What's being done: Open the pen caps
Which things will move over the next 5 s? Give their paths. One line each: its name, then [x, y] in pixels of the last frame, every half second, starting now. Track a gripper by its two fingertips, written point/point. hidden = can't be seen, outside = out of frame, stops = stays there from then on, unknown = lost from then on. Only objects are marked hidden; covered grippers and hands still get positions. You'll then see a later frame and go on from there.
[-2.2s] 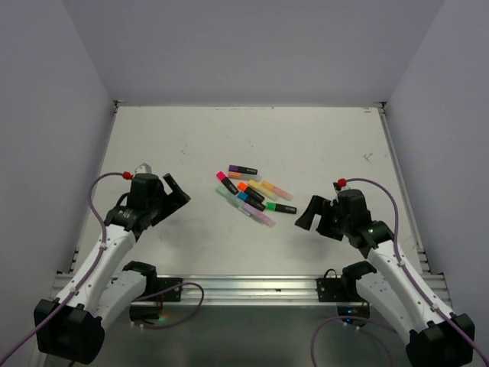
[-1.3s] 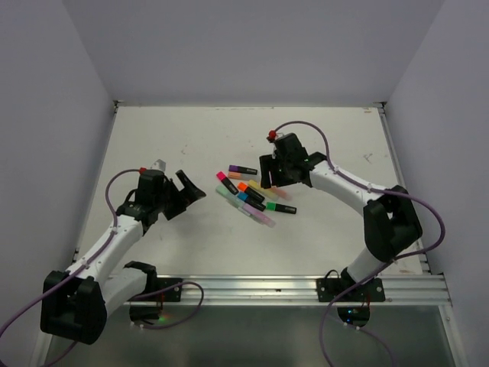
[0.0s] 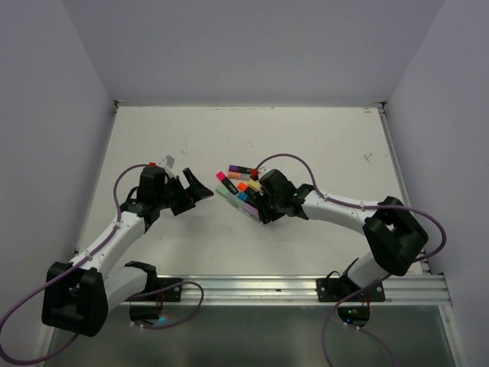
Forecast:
pastel pink highlighter body: [261, 216] [261, 216] [261, 215] [259, 211] [248, 208] [236, 207] [226, 209] [224, 206] [228, 210] [253, 207] [287, 164]
lilac cap: [248, 208] [248, 208] [249, 206] [249, 201] [237, 198] [224, 197] [216, 199] [214, 195] [206, 182] [194, 162] [194, 154]
robot's left gripper: [195, 204]/[212, 193] [195, 205]/[212, 194] [196, 207]/[213, 196] [196, 207]/[213, 196] [201, 202]/[216, 194] [221, 192]/[227, 190] [222, 193]/[224, 193] [220, 191]/[221, 190] [204, 169]/[206, 168] [194, 145]/[198, 144] [188, 156]/[193, 154]
robot's right gripper: [261, 218]/[268, 213] [260, 220]/[269, 215] [261, 218]/[267, 214] [262, 217]/[266, 215] [259, 213]/[262, 211] [230, 213]/[232, 211] [222, 214]/[223, 213] [220, 213]/[221, 213] [226, 217]/[228, 217] [244, 204]/[246, 204] [288, 152]/[291, 153]

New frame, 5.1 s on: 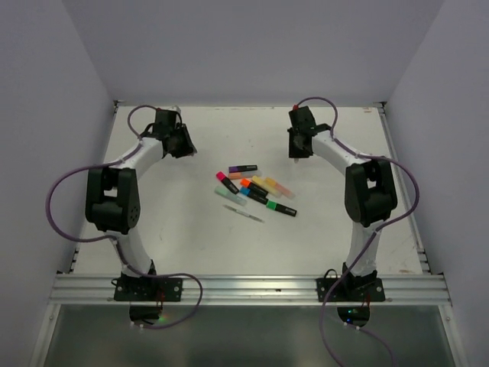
pastel pink highlighter body: [297, 152] [302, 149] [305, 147] stops
lilac cap: [194, 152] [197, 146] [199, 141] stops
robot's left gripper: [191, 153]/[195, 151] [196, 147]/[200, 146] [197, 146]/[201, 146] [193, 144]/[202, 143] [188, 145]/[203, 143] [203, 147]/[220, 144] [208, 170]/[224, 167] [211, 171]/[226, 169] [211, 174]/[226, 172] stops
robot's right gripper: [294, 156]/[298, 156] [306, 150]/[310, 149] [306, 151]/[309, 151] [301, 150]/[309, 148] [297, 148]/[312, 146] [280, 158]/[298, 153] [295, 191]/[306, 188] [289, 197]/[303, 192] [285, 199]/[300, 193] [275, 210]/[289, 203] [277, 219]/[284, 214]

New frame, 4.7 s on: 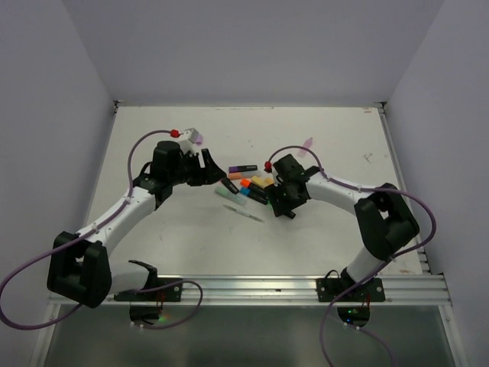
black highlighter body with green tip: [283, 210] [277, 213] [269, 210] [259, 206] [250, 202] [248, 201] [247, 201] [246, 200] [244, 199] [241, 187] [235, 182]
bright green cap: [271, 203] hidden hidden hidden [241, 188] [241, 188] [240, 188] [239, 187] [237, 187] [235, 174] [230, 168]
robot's left gripper: [211, 175]/[225, 174] [210, 176]/[225, 175] [220, 182]/[228, 182] [238, 185]/[244, 184] [238, 183]/[244, 182] [237, 180]/[243, 180] [238, 182]/[244, 181] [241, 182]/[243, 182] [243, 182]/[244, 182] [238, 167]/[239, 167] [229, 162]/[230, 161]
robot's right gripper: [276, 214]/[289, 208] [277, 219]/[282, 216] [273, 215]/[278, 212] [248, 206]/[253, 203] [246, 207]/[251, 204] [247, 207]/[252, 204] [245, 207]/[250, 204] [244, 205]/[249, 202] [239, 204]/[246, 199] [234, 193]/[240, 190] [227, 187]/[233, 185]

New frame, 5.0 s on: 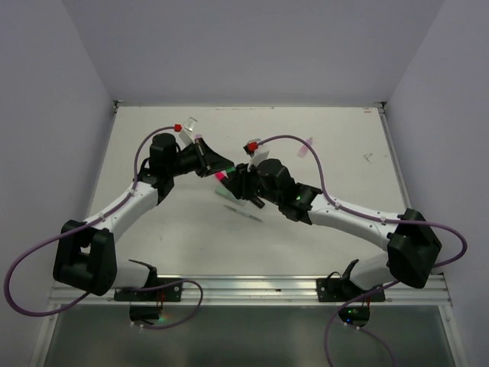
black highlighter body with green tip: [235, 182] [223, 172] [208, 157] [220, 183] [230, 193] [233, 195] [232, 188] [231, 183] [237, 200] [290, 153] [321, 168]
bright green cap: [230, 168] [217, 159] [200, 145] [213, 170] [224, 178] [228, 179] [227, 175] [227, 170] [210, 144] [192, 141] [192, 165]
robot's left gripper: [229, 162]/[230, 161] [206, 140]/[207, 139] [198, 137]/[199, 136] [215, 166]/[215, 166] [226, 172]/[226, 172] [230, 169]/[230, 169] [230, 167]/[230, 167] [229, 165]/[229, 165] [202, 120]/[202, 120] [192, 136]/[193, 135] [193, 167]/[195, 166]
robot's right gripper: [227, 187]/[233, 185] [231, 213]/[235, 210] [231, 215]/[254, 201] [233, 185]/[246, 178] [223, 193]/[226, 188] [221, 196]/[222, 194] [221, 200]/[223, 197] [220, 194]/[220, 194] [224, 224]/[225, 223] [279, 160]/[281, 160] [320, 180]/[323, 181]

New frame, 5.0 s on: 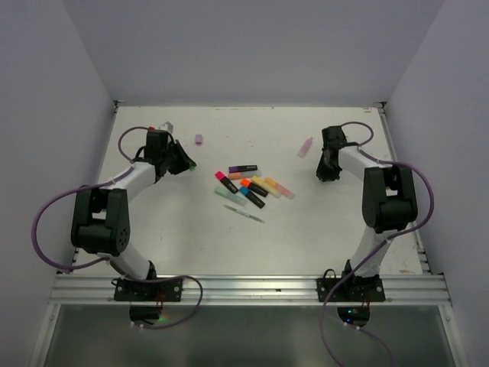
black highlighter body with green tip: [323, 170] [316, 152] [315, 155] [314, 155] [313, 155] hidden hidden hidden [313, 155] [313, 155] hidden
bright green cap: [193, 167] [189, 146] [186, 142] [188, 142] stops
pastel orange highlighter body: [282, 190] [282, 190] [282, 190] [282, 190] [282, 190] [282, 190] [282, 187] [282, 184] [282, 182] [283, 181] [277, 173]
pastel orange cap: [270, 181] [270, 181] [270, 181] [270, 181] [270, 181] [270, 181] [270, 178] [271, 175] [272, 171] [275, 170] [271, 160]
robot's left gripper: [192, 165]/[194, 164] [189, 144]/[190, 144] [187, 139]/[189, 138] [186, 141]/[195, 137] [171, 151]/[190, 138] [199, 170]/[218, 160] [201, 169]/[219, 161] [203, 167]/[222, 160] [206, 171]/[224, 165] [210, 171]/[227, 166] [224, 175]/[237, 171]
robot's right gripper: [321, 178]/[324, 179] [317, 157]/[319, 158] [312, 154]/[319, 156] [311, 150]/[320, 152] [303, 148]/[316, 149] [292, 196]/[303, 194] [289, 198]/[300, 196] [284, 192]/[295, 189] [281, 189]/[290, 186] [280, 185]/[284, 183] [276, 174]/[281, 172]

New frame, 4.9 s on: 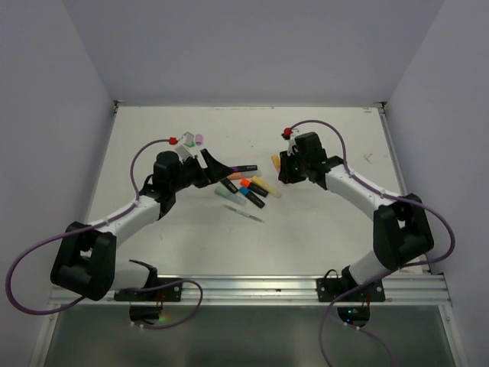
pastel orange highlighter body: [281, 172] [265, 175] [257, 181] [255, 182] [254, 182] hidden hidden [256, 209] [277, 193] [316, 165] [325, 153]
pastel orange cap: [275, 159] [259, 162] [249, 169] [248, 170] [248, 168] [250, 165] [247, 157] [224, 127] [204, 126] [186, 151] [181, 149]
robot's left gripper: [219, 175]/[233, 170] [238, 179]/[250, 176] [245, 165]/[255, 162] [247, 164]/[253, 161] [248, 163]/[252, 162] [252, 165]/[253, 164] [254, 167]/[256, 166] [243, 143]/[245, 141] [203, 125]/[206, 124] [178, 157]/[181, 155] [178, 149]/[181, 147]
robot's right gripper: [280, 178]/[285, 177] [265, 181]/[269, 180] [254, 188]/[258, 187] [252, 187]/[257, 185] [252, 187]/[256, 185] [251, 183]/[255, 182] [247, 181]/[253, 179] [245, 183]/[250, 182] [289, 172]/[294, 172] [326, 162]/[331, 163] [323, 153]/[327, 154]

